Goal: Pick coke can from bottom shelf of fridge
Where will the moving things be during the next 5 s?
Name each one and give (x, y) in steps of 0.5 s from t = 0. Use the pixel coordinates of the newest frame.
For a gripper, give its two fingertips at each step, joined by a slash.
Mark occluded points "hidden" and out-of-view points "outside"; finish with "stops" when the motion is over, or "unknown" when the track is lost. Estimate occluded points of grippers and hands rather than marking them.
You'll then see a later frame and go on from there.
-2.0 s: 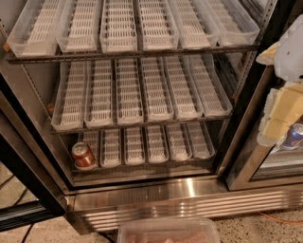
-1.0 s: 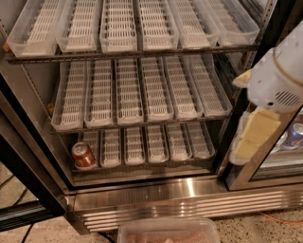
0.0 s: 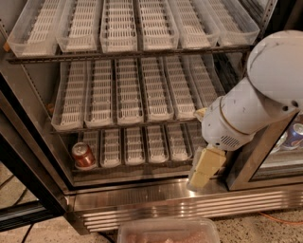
robot gripper with yellow fingers: (193, 188)/(195, 114) (181, 192)/(188, 119) (165, 196)/(177, 126) (156, 197)/(168, 130) (154, 200)/(163, 134) (138, 215)/(153, 151) (125, 222)/(144, 161) (120, 219)/(142, 160) (114, 218)/(139, 160) (98, 229)/(129, 172) (84, 240)/(120, 182)

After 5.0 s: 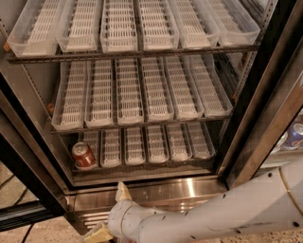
robot gripper with yellow fingers: (84, 240)/(120, 182) (74, 238)/(116, 181) (74, 233)/(117, 178) (73, 227)/(117, 175) (71, 214)/(118, 168) (67, 203)/(118, 163) (61, 196)/(116, 160) (59, 193)/(114, 160) (59, 193)/(114, 160) (59, 192)/(114, 160) (59, 188)/(113, 160)

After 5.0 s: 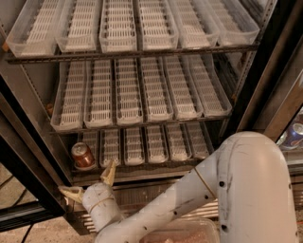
robot gripper with yellow fingers: (59, 188)/(113, 160) (63, 178)/(106, 159) (67, 168)/(99, 156) (67, 166)/(97, 154) (68, 164)/(96, 153) (71, 161)/(97, 151) (73, 154)/(99, 145) (73, 153)/(97, 145) (73, 153)/(96, 146) stops

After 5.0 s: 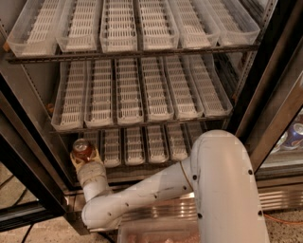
red coke can: (84, 152) (85, 151) (89, 152) (99, 152) (109, 149) (115, 147) (121, 145) (117, 149) (117, 149) (115, 150) (113, 151)
robot gripper with yellow fingers: (71, 154)/(95, 147) (72, 153)/(96, 145) (75, 154)/(100, 146) (86, 156)/(109, 146) (97, 154)/(120, 144) (104, 152)/(125, 142) (111, 149)/(131, 140) (107, 155)/(128, 143) (107, 155)/(127, 143) (105, 155)/(125, 144) (102, 156)/(123, 144)

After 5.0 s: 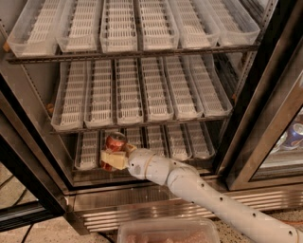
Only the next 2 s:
red coke can: (113, 151) (114, 157) (113, 161) (113, 167) (114, 174)
robot gripper with yellow fingers: (102, 156)/(123, 144) (103, 162)/(123, 149) (103, 166)/(121, 153) (103, 172)/(120, 158) (104, 179)/(118, 165)

